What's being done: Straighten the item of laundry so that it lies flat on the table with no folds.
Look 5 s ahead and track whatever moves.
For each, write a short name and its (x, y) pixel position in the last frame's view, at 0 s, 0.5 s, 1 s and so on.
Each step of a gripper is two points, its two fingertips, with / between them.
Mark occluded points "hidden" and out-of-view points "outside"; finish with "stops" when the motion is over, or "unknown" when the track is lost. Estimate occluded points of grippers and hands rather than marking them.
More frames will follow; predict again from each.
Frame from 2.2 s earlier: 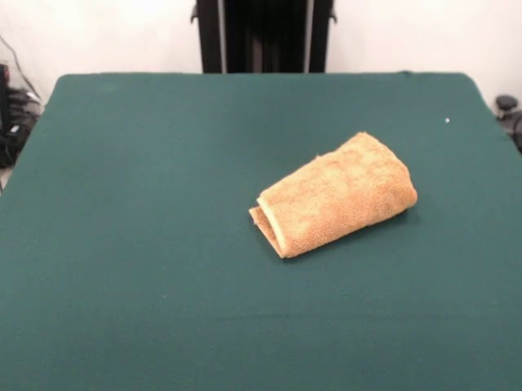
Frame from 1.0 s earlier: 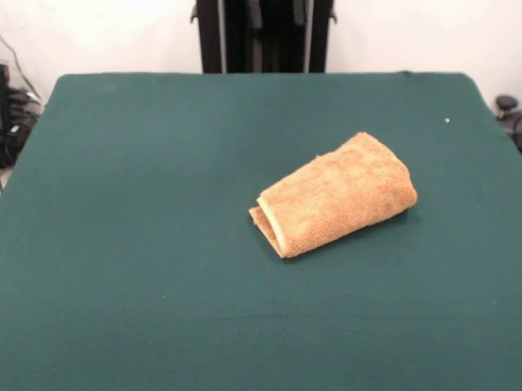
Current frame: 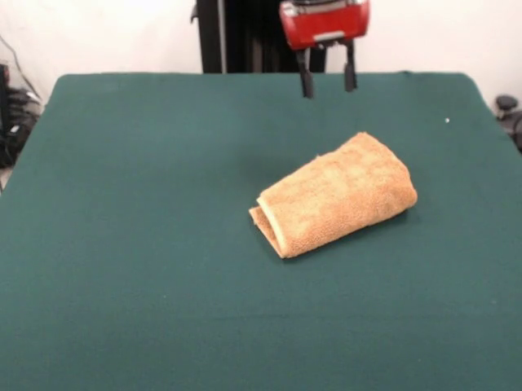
gripper: (352, 94)/(321, 99) (369, 114)/(339, 120) (367, 132)/(337, 138) (359, 145)/(328, 151) (345, 157)/(313, 162) (336, 182)/(305, 187) (336, 190)/(305, 196) (338, 194)/(307, 201) stops

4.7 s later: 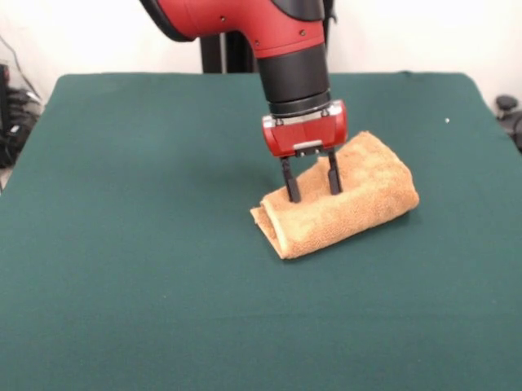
gripper: (339, 198)/(308, 204) (338, 191)/(308, 195) (324, 185)/(324, 185) (329, 179)/(318, 181) (314, 166)/(284, 170) (226, 162)/(196, 165) (227, 178)/(197, 182) (284, 203)/(254, 210) (316, 206)/(285, 214) (315, 203)/(302, 206) (311, 196)/(311, 196)

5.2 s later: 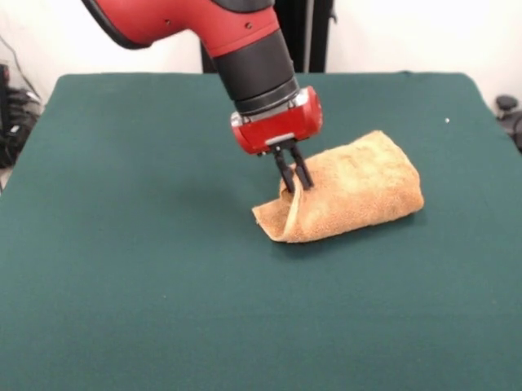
orange towel: (343, 191) (325, 142) (292, 87) (262, 52) (258, 43) (267, 40) (269, 46) (273, 52) (271, 60) (271, 70) (273, 89)
gripper: (310, 191)/(310, 191) (295, 99)/(295, 99) (271, 0)/(271, 0) outside (240, 2)/(240, 2) outside outside outside outside outside (273, 26)/(273, 26)

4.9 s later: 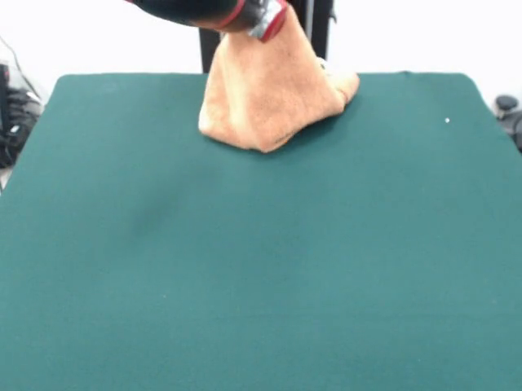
orange towel: (272, 89) (278, 93) (281, 102) (277, 123) (280, 151) (278, 167) (277, 172) (275, 175) (277, 182) stops
gripper: (271, 21)/(271, 21) (289, 26)/(289, 26) (304, 59)/(304, 59) (286, 151)/(286, 151) (293, 172)/(293, 172) (311, 178)/(305, 175) (327, 184)/(304, 171) (328, 172)/(304, 159) (307, 122)/(284, 111) (287, 96)/(263, 85) (253, 125)/(230, 114)

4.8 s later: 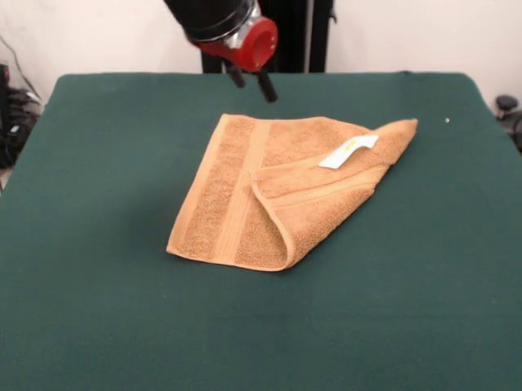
gripper: (270, 107)/(247, 95) (235, 153)/(212, 142) (233, 184)/(210, 176) (269, 194)/(246, 188) (308, 201)/(285, 197) (335, 200)/(311, 196) (331, 183)/(303, 180) (320, 174)/(290, 172) (288, 178)/(262, 176) (285, 182)/(262, 180) (318, 178)/(295, 177)

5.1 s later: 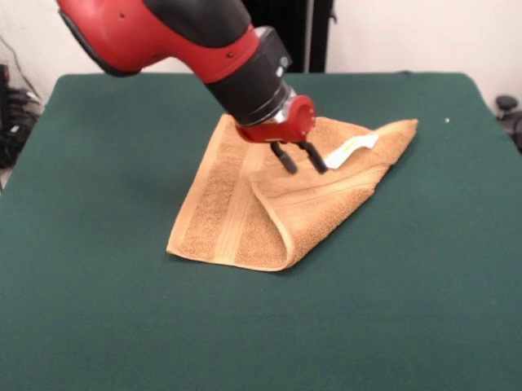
gripper: (327, 175)/(304, 174) (338, 167)/(312, 168) (334, 162)/(307, 164) (328, 160)/(301, 161) (315, 159)/(289, 161) (304, 159)/(277, 160) (294, 170)/(265, 172) (281, 172)/(251, 173) (261, 176)/(230, 176) (246, 182)/(218, 181) (265, 184)/(238, 184)

